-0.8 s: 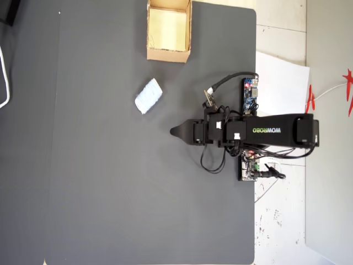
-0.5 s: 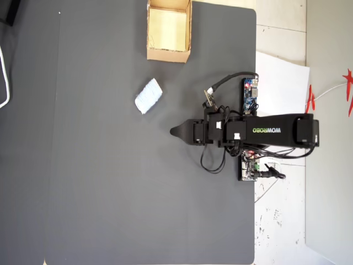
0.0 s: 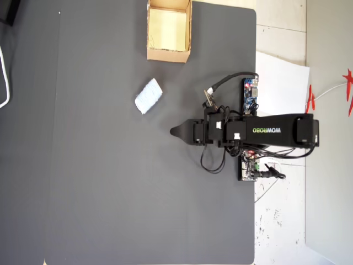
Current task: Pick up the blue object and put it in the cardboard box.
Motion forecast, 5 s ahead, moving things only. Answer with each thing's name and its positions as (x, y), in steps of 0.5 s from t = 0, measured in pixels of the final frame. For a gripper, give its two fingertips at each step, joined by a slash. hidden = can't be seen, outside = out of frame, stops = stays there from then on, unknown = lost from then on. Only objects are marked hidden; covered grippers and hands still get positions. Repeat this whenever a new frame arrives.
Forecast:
light blue yarn spool: (149, 96) (149, 96) (149, 96) (149, 96) (149, 96) (149, 96) (149, 96) (149, 96) (149, 95) (149, 93) (156, 58)
gripper: (176, 132)/(170, 129) (176, 132)/(170, 129) (176, 133)/(170, 129) (176, 133)/(170, 129) (175, 130)/(169, 129) (159, 122)/(152, 123) (149, 106)/(139, 104) (147, 99)/(136, 96) (140, 95)/(133, 93) (138, 94)/(133, 90) (138, 79)/(136, 74)

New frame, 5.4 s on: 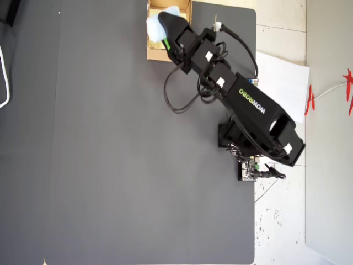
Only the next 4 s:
light blue yarn spool: (164, 24) (164, 19) (164, 15) stops
gripper: (156, 17)/(155, 9) (167, 11)/outside (154, 25)/(150, 13) (149, 101)/(148, 96) (167, 127)/(163, 122) (176, 132)/(170, 127) stops

